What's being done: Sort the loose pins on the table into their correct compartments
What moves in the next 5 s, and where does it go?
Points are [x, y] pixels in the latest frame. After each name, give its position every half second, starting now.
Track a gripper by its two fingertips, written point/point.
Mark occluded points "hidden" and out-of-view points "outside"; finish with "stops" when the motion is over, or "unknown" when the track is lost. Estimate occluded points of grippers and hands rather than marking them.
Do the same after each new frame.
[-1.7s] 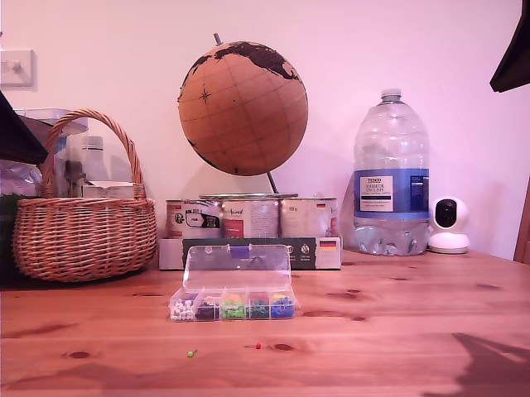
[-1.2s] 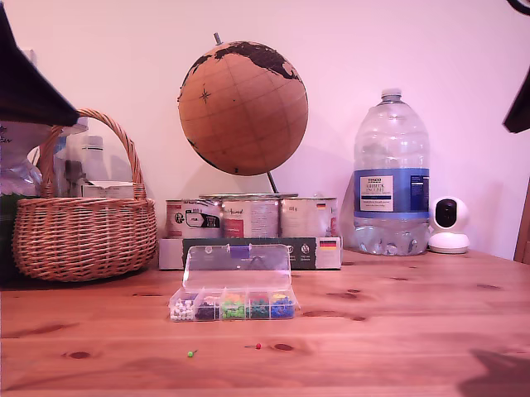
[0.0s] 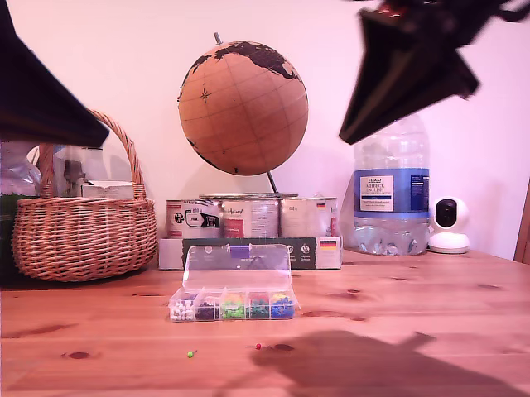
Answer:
robot's left gripper: [106, 148]/[106, 148] [105, 219]/[105, 219] stops
robot's right gripper: [343, 142]/[344, 142] [317, 164]/[325, 166] [299, 233]/[305, 234] [291, 254]/[294, 253] [247, 265]/[253, 263] [247, 321]/[252, 318] [254, 352]/[258, 346] [259, 353]/[263, 348] [247, 356]/[252, 350] [249, 353]/[250, 352] [254, 347]/[254, 347]

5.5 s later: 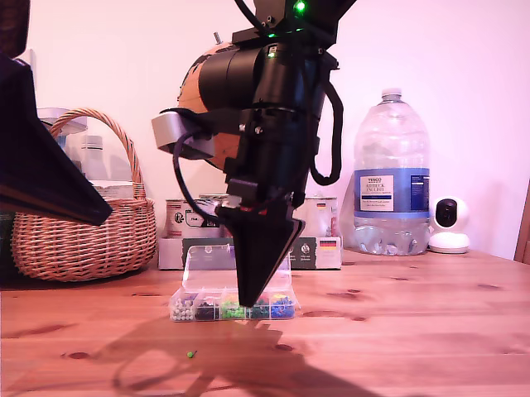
robot's right gripper: [249, 306]/[250, 306] [250, 261]/[251, 261] [234, 269]/[235, 269] [214, 272]/[216, 272] [208, 310]/[223, 310] [208, 317]/[223, 315] [214, 344]/[228, 341] [214, 341]/[228, 338] [226, 340]/[240, 338] [222, 340]/[236, 338] [219, 345]/[233, 342]

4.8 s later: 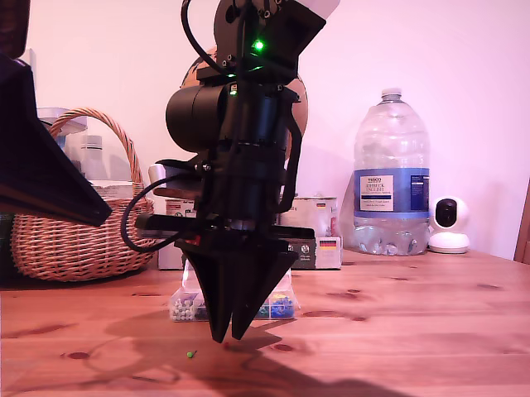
red pin: [228, 346] [228, 346] [228, 347] [228, 347] [231, 344] [225, 314] [242, 268] [253, 253] [252, 253] [258, 268] [258, 284]
robot's left gripper: [106, 221]/[106, 221] [107, 220]/[107, 220] [107, 220]/[107, 220] [107, 220]/[107, 220] [107, 220]/[107, 220] [107, 220]/[107, 220] [107, 220]/[107, 220] [124, 209]/[124, 208] stops
robot's right gripper: [218, 341]/[233, 339] [220, 347]/[234, 345] [219, 348]/[226, 347] [222, 348]/[223, 347] [226, 347]/[228, 346] [220, 315]/[221, 315] [235, 268]/[236, 268] [247, 254]/[248, 254] [252, 254]/[253, 254] [255, 273]/[256, 273] [256, 285]/[257, 285]

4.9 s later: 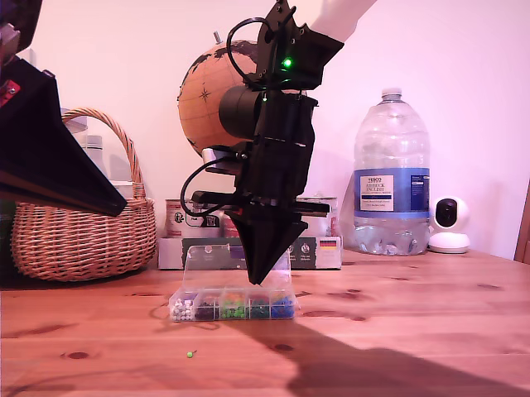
robot's left gripper: [122, 212]/[122, 212] [122, 212]/[122, 212] [121, 213]/[121, 213] [122, 212]/[122, 212] [127, 199]/[127, 199] [151, 213]/[151, 213] [163, 251]/[163, 251] [185, 240]/[185, 240] [187, 267]/[205, 261] [170, 339]/[196, 335] [179, 354]/[204, 351]
robot's right gripper: [255, 285]/[257, 285] [251, 284]/[257, 284] [258, 286]/[259, 286] [290, 187]/[290, 187] [296, 87]/[297, 87] [281, 102]/[282, 102] [335, 107]/[336, 107] [405, 190]/[406, 190] [407, 188]/[408, 188] [407, 188]/[408, 188] [402, 183]/[403, 183]

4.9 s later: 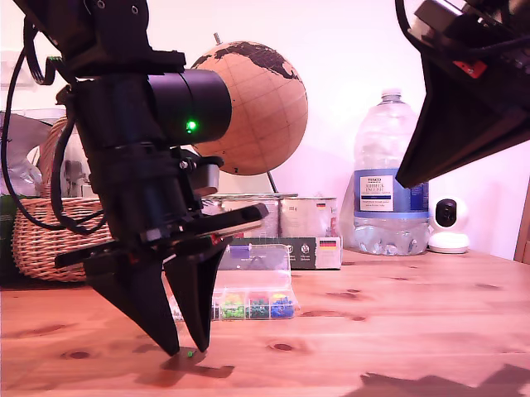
robot's left gripper: [177, 354]/[203, 350] [177, 354]/[202, 351] [177, 355]/[197, 353] [184, 356]/[191, 355] [188, 357]/[189, 356] [188, 350]/[189, 350] [210, 316]/[211, 316] [240, 274]/[241, 274] [233, 264]/[233, 264] [234, 293]/[235, 293] [235, 293]/[238, 292]

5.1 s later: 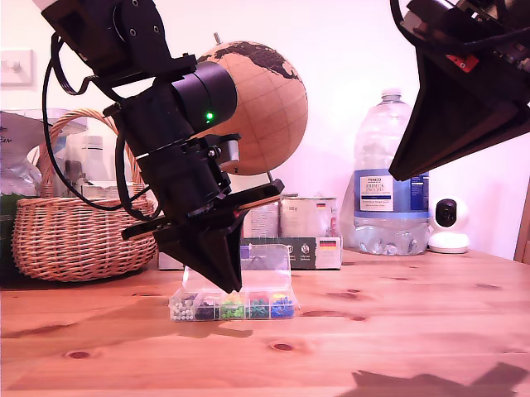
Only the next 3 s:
robot's left gripper: [234, 293]/[239, 292] [245, 276]/[248, 275] [247, 200]/[247, 200] [221, 179]/[221, 179] [192, 154]/[192, 153] [157, 128]/[157, 128] [145, 157]/[145, 157]
robot's right gripper: [396, 176]/[396, 176] [396, 176]/[396, 176] [399, 177]/[400, 177] [397, 147]/[397, 147] [418, 206]/[419, 206] [401, 148]/[401, 148] [393, 154]/[394, 154]

